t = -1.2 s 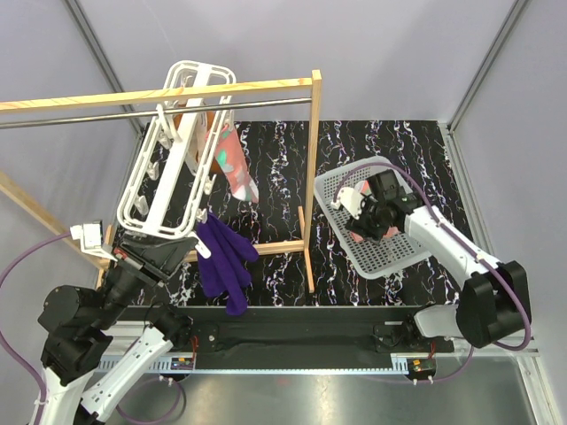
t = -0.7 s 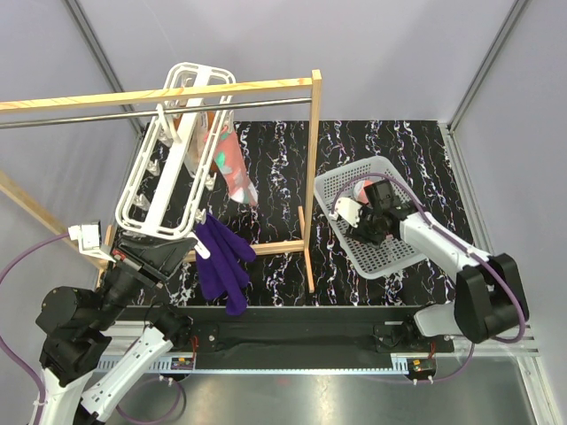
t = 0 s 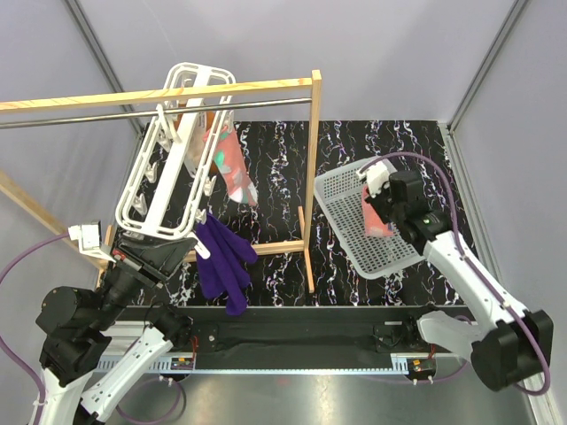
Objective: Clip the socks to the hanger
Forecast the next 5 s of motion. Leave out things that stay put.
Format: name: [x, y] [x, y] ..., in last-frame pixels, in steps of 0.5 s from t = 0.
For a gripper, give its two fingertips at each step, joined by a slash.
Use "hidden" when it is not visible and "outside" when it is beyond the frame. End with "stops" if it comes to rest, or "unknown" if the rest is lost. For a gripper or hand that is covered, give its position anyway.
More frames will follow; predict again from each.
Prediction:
pink patterned sock: [376, 212] [372, 221] [356, 254] [347, 278] [297, 326] [248, 315] [226, 297] [229, 288] [229, 285] [229, 280] [225, 275]
robot's left gripper: [195, 235]/[195, 236] [195, 235]/[195, 236] [195, 235]/[195, 235] [197, 234]/[197, 235] [204, 234]/[204, 234] [202, 238]/[203, 238] [201, 241]/[201, 241] [202, 241]/[202, 242] [202, 242]/[202, 243] [201, 240]/[206, 250] [192, 248]/[201, 262]
robot's right gripper: [380, 202]/[380, 202] [376, 215]/[376, 215] [351, 251]/[351, 251] [345, 281]/[345, 281] [279, 334]/[279, 334] [223, 307]/[223, 307] [217, 284]/[217, 284] [217, 272]/[217, 272] [214, 269]/[214, 269] [215, 262]/[215, 262] [212, 254]/[214, 252]

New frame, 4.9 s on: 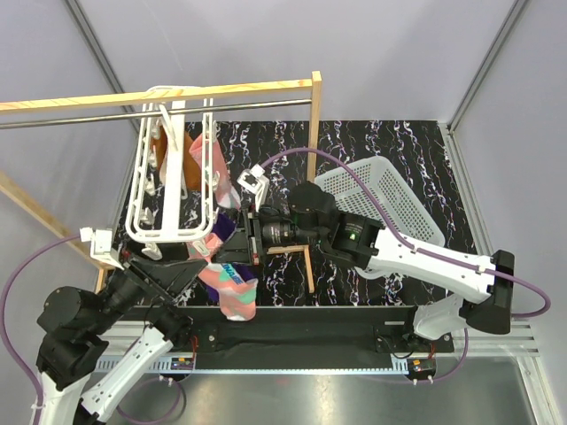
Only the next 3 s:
pink patterned sock: [226, 278] [221, 265] [218, 254] [223, 262] [235, 269] [243, 270] [251, 275]
white clip hanger: [174, 163] [173, 151] [173, 148] [173, 152] [175, 158] [178, 161] [182, 168]
robot's left gripper: [198, 245]/[207, 257] [182, 257]/[195, 270] [174, 259]/[187, 262] [184, 259]/[196, 257] [201, 264]/[215, 257] [243, 259]/[253, 262] [250, 257]/[239, 275]
robot's right gripper: [212, 258]/[213, 257] [214, 241]/[217, 238] [204, 218]/[210, 213] [216, 244]/[242, 221] [275, 251]/[303, 238] [303, 279]/[321, 265] [314, 269]/[328, 257]

